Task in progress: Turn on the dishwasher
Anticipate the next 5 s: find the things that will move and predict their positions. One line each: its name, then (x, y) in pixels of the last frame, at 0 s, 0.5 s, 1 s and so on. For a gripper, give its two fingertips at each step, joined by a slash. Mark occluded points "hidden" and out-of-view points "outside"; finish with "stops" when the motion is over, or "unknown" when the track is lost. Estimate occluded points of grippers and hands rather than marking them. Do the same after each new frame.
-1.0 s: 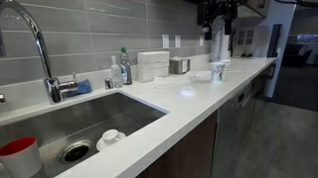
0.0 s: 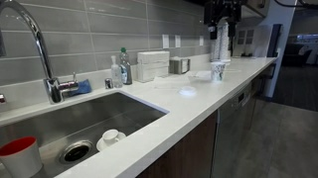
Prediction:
gripper: (231, 36)/(214, 39) (257, 53)/(247, 49) (283, 67)/(279, 60) (292, 84)/(287, 78) (291, 84)/(287, 78) (289, 88)/(283, 82) (282, 101)/(276, 93) (268, 105)/(263, 98) (254, 107)/(252, 104) (248, 107)/(248, 107) (244, 106)/(244, 106)

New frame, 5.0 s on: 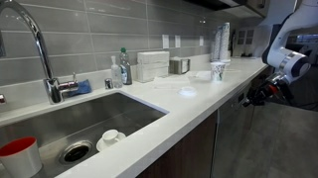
gripper: (244, 106)/(244, 106) (241, 105)/(241, 105) (240, 106)/(240, 106) (239, 105)/(239, 105) (239, 106)/(238, 106) (238, 106)/(238, 106) (238, 106)/(237, 106) (239, 106)/(239, 106) (263, 105)/(263, 105) (277, 90)/(277, 89) (283, 78)/(280, 74)

